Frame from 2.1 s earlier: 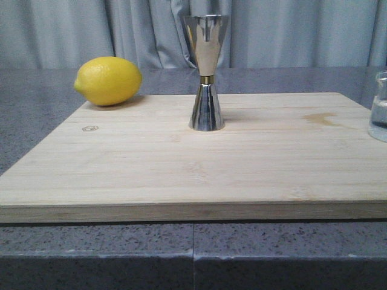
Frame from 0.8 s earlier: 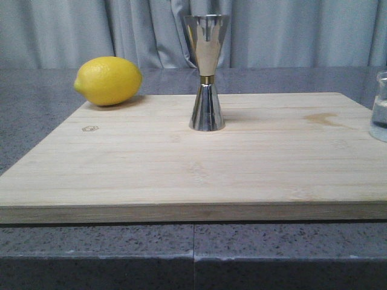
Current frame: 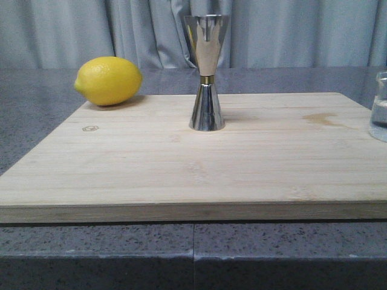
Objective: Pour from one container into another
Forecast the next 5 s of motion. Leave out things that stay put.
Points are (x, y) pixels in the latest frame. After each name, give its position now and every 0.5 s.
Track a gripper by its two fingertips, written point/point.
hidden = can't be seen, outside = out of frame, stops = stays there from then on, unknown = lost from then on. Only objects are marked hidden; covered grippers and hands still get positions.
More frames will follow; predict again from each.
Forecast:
robot's left gripper: outside outside outside outside outside outside (120, 46)/(129, 47) (173, 79)/(187, 85) (210, 84)/(226, 91) (211, 85)/(228, 92) (225, 79)/(238, 86)

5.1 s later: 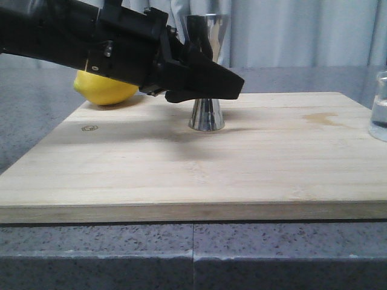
steel jigger: (207, 72) (207, 72) (207, 72) (207, 72) (207, 72) (208, 70) (215, 60) (216, 56) (216, 52) stops
robot's left gripper: (226, 80)/(239, 87) (225, 81)/(238, 87) (221, 88)/(234, 95) (214, 75)/(224, 78) (213, 77)/(222, 79) (215, 78)/(219, 79) (223, 66)/(227, 67) (224, 58)/(228, 59) stops

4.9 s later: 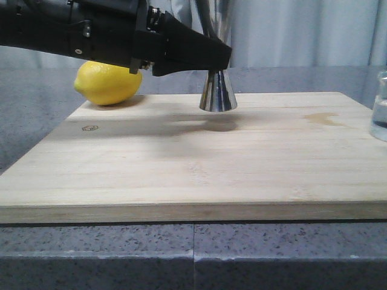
small clear glass beaker: (382, 107) (382, 107) (382, 106) (379, 96) (363, 62) (338, 11) hidden hidden hidden hidden hidden
robot's right gripper: outside (378, 105)/outside (356, 108)/outside (359, 106)/outside (327, 70)/(358, 66) outside outside outside outside outside outside

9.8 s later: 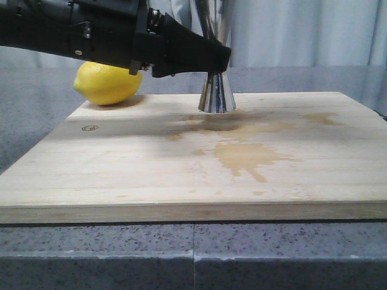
small clear glass beaker: hidden hidden hidden hidden hidden (348, 6) (363, 49) (340, 76) (333, 92) (332, 95) (332, 95)
robot's right gripper: outside outside outside outside outside (319, 12)/(346, 1) (330, 56)/(358, 50) (308, 81)/(333, 77) (299, 100)/(323, 95) (293, 104)/(333, 97) (313, 66)/(358, 58)

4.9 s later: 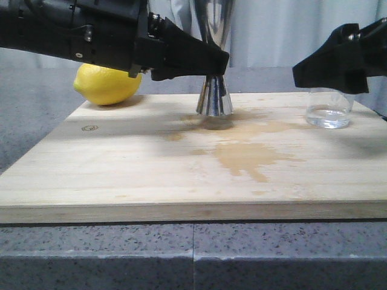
steel jigger: (214, 56) (210, 61) (208, 61) (204, 62) (204, 67) (205, 70) stops
robot's left gripper: (222, 61)/(226, 63) (217, 67)/(221, 70) (217, 67)/(221, 70) (208, 62)/(211, 64) (213, 78)/(216, 80) (214, 78)/(217, 80) (212, 75)/(219, 81) (208, 83)/(217, 92) (174, 78)/(183, 87) (62, 32)/(82, 33) outside
robot's right gripper: (308, 76)/(351, 68) (338, 17)/(386, 9) (343, 14)/outside (343, 14)/outside (344, 15)/outside (344, 15)/outside (344, 13)/outside (344, 12)/outside (355, 17)/outside outside outside

